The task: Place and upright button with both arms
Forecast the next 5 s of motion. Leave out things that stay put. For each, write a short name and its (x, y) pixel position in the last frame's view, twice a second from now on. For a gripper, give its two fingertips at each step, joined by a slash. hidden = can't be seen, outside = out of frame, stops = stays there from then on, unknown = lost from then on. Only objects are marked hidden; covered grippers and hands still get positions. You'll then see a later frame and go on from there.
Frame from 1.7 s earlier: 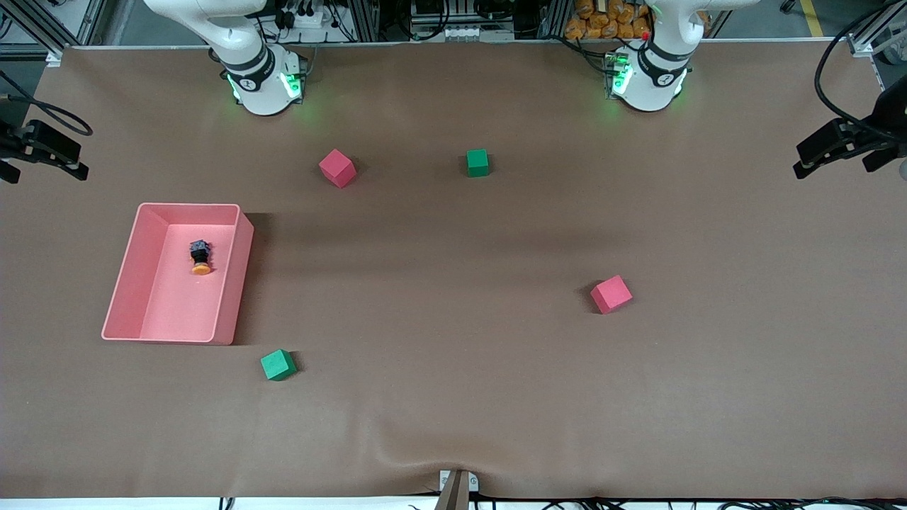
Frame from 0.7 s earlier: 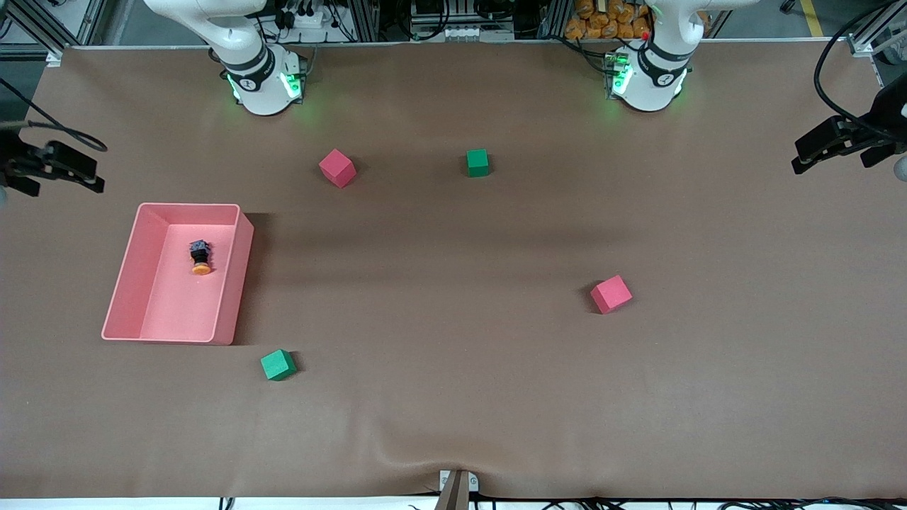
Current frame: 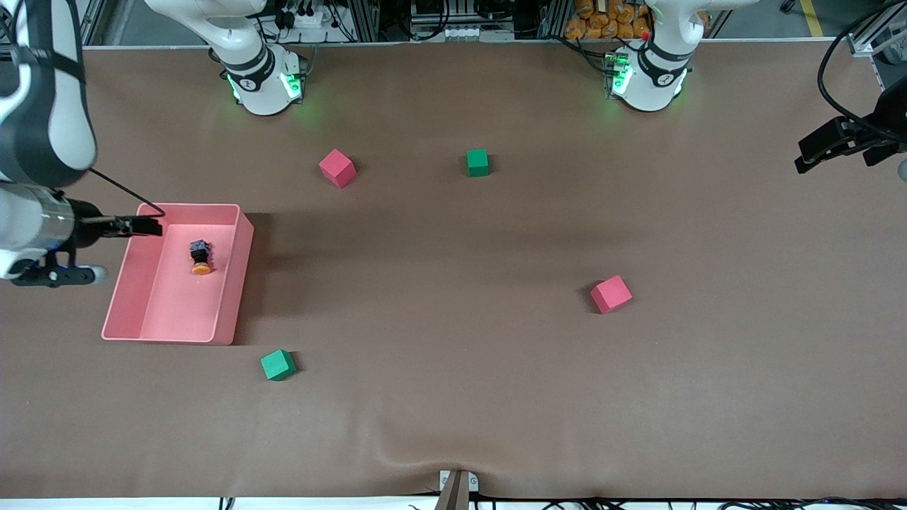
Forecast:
robot's left gripper: (800, 169)/(863, 161) (793, 169)/(856, 162) (792, 169)/(855, 162) (784, 173)/(846, 166) (761, 189)/(822, 185) stops
robot's right gripper: (112, 232)/(158, 230) (137, 237)/(176, 237) (163, 243)/(199, 243) (175, 249)/(209, 248) (177, 247)/(211, 247) (183, 247)/(215, 246) (190, 248)/(213, 246) (194, 248)/(212, 246) (188, 247)/(219, 245) (193, 247)/(217, 245) (189, 250)/(204, 249)

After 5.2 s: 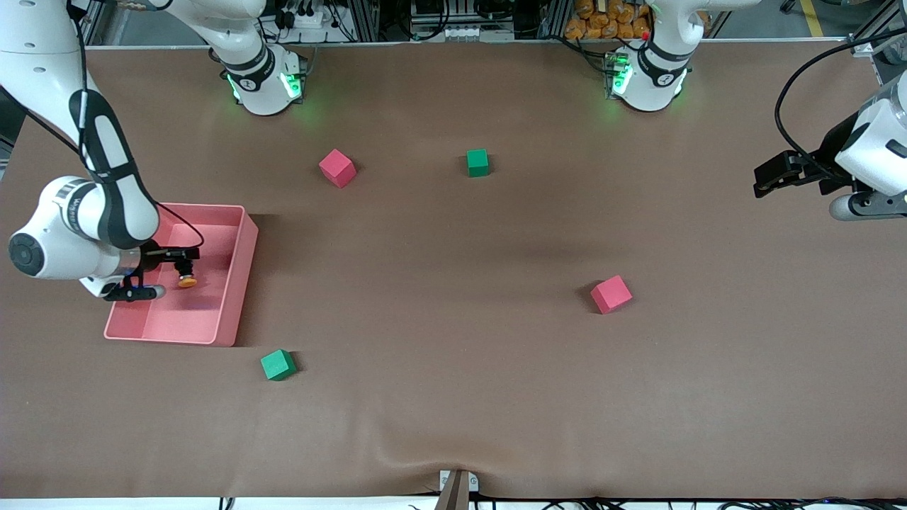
black push button with orange cap: (186, 271) (162, 280) (188, 298) (297, 302) (423, 289) (477, 271) (489, 269) (496, 268) (496, 268) (496, 268) hidden
robot's left gripper: (758, 193)/(819, 189) (760, 194)/(820, 190) (753, 200)/(812, 197) (732, 217)/(789, 215) (704, 226)/(759, 226) (664, 235)/(714, 238) (650, 234)/(699, 238) (643, 234)/(692, 237) (604, 231)/(652, 235) (515, 239)/(558, 236) (485, 247)/(524, 241)
robot's right gripper: (181, 255)/(196, 254) (155, 262)/(171, 261) (165, 280)/(183, 281) (288, 279)/(306, 282) (427, 271)/(444, 274) (477, 253)/(493, 256) (489, 255)/(506, 259) (474, 247)/(510, 254) (392, 275)/(430, 290) (271, 293)/(310, 309) (135, 265)/(181, 272)

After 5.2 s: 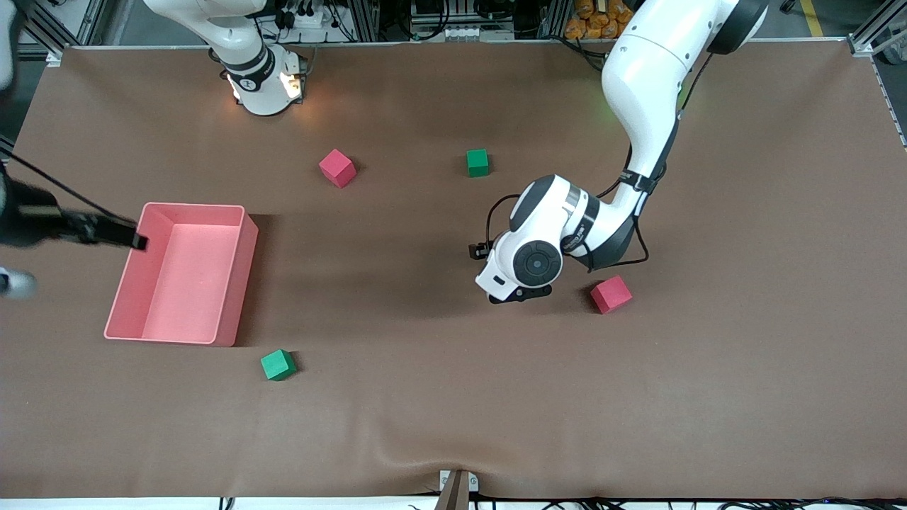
black push button with orange cap: hidden hidden hidden hidden hidden hidden hidden (449, 251) (422, 248) (419, 259) (411, 255)
robot's left gripper: (481, 247)/(519, 241) (483, 250)/(519, 248) (482, 255)/(516, 254) (481, 259)/(511, 258) (482, 259)/(507, 258) (486, 260)/(501, 259) (467, 256)/(483, 253) (435, 241)/(452, 235) (412, 244)/(429, 239) (416, 262)/(432, 258) (405, 260)/(421, 256)
robot's right gripper: (93, 237)/(143, 243) (54, 166)/(111, 171) (65, 164)/(120, 170) (36, 167)/(100, 175) (32, 167)/(92, 174) (36, 167)/(96, 174) (35, 167)/(95, 174) (33, 169)/(91, 177) stops

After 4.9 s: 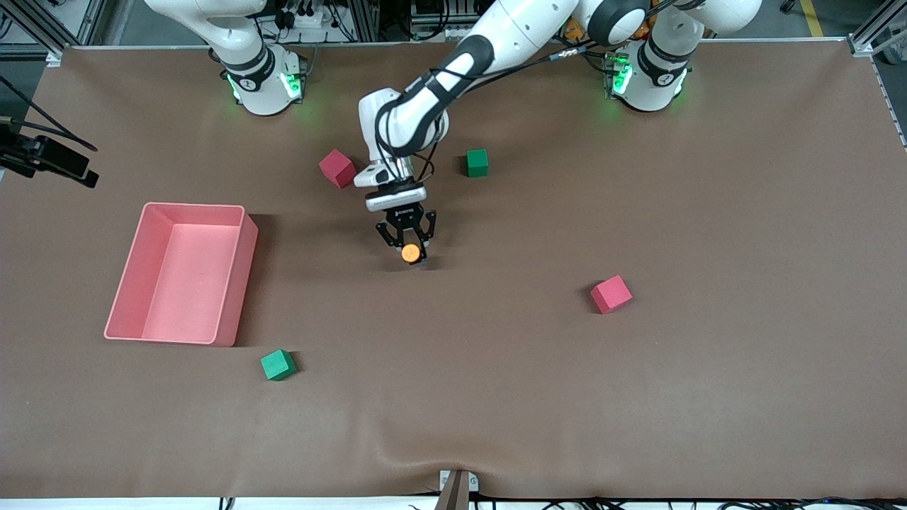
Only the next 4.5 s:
robot's left gripper: (408, 260)/(424, 257) (403, 262)/(419, 260) (413, 268)/(429, 266) (408, 267)/(434, 264) (384, 241)/(419, 235) (354, 193)/(392, 180) (406, 230)/(449, 208) (520, 282)/(558, 250) (668, 270)/(717, 253) (765, 164)/(824, 160)

